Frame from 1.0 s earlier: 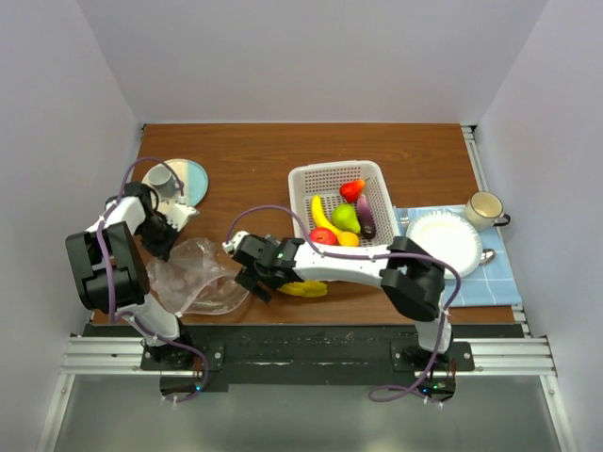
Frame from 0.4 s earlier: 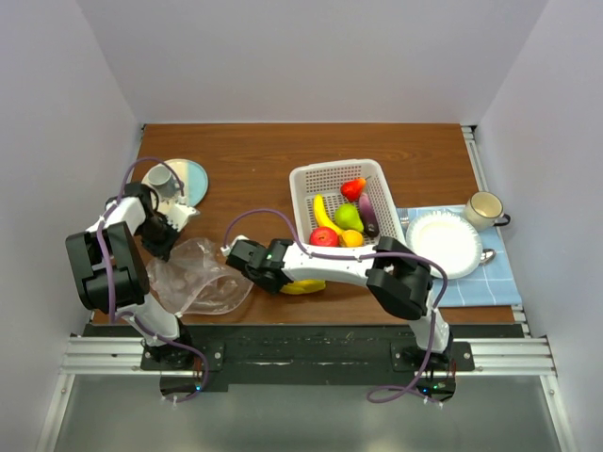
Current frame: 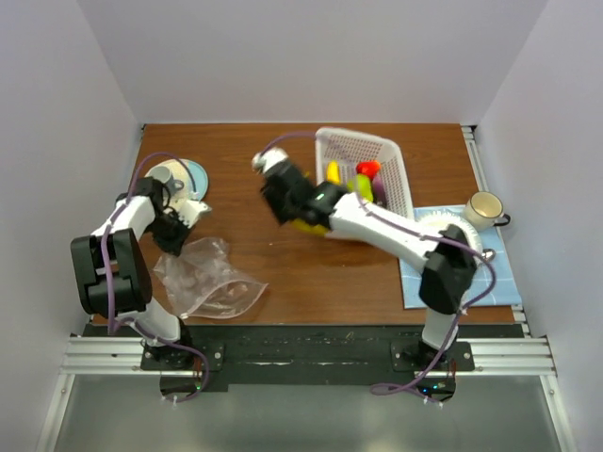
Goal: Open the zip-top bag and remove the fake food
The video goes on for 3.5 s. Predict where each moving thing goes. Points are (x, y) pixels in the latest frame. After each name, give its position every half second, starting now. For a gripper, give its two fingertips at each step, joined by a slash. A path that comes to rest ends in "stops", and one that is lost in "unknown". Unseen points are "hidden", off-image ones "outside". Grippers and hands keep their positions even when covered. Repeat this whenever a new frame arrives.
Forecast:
clear zip-top bag: (205, 281) (223, 269) (226, 266) (225, 267) (224, 267) (224, 267) (224, 265) (236, 247)
yellow banana bunch: (305, 215) (298, 210) (336, 156) (342, 173) (336, 193) (328, 211) (321, 244) (318, 247)
white plastic basket: (364, 185) (369, 167) (367, 166) (367, 167) (361, 174) (351, 186) (337, 213) (334, 214)
single yellow banana: (334, 181) (352, 162) (353, 160) (352, 161) (346, 167) (336, 178) (317, 204) (317, 205)
red pear: (368, 169) (382, 152) (384, 150) (383, 151) (373, 156) (356, 164) (333, 189) (333, 189)
green pear: (361, 188) (367, 170) (368, 167) (368, 168) (364, 173) (357, 182) (344, 206) (340, 205)
purple eggplant: (379, 193) (389, 176) (390, 174) (389, 174) (384, 178) (374, 184) (361, 203) (358, 204)
red apple: (337, 201) (341, 180) (341, 178) (348, 179) (348, 188) (341, 203) (335, 232) (333, 235)
small orange fruit: (362, 207) (364, 188) (366, 184) (369, 185) (367, 191) (363, 201) (357, 225) (356, 230)
yellow mango: hidden hidden (365, 200) (370, 200) hidden hidden hidden (356, 252)
robot's left gripper: (179, 254)/(179, 254) (192, 233)/(192, 233) (192, 233)/(192, 233) (193, 233)/(193, 233) (193, 233)/(193, 233) (192, 233)/(192, 233) (193, 230)/(193, 230) (210, 208)/(211, 208)
robot's right gripper: (280, 211)/(292, 203) (280, 195)/(293, 189) (326, 129)/(340, 128) (326, 158)/(356, 154) (337, 190)/(368, 185) (322, 206)/(351, 201) (314, 262)/(342, 254) (296, 244)/(326, 237)

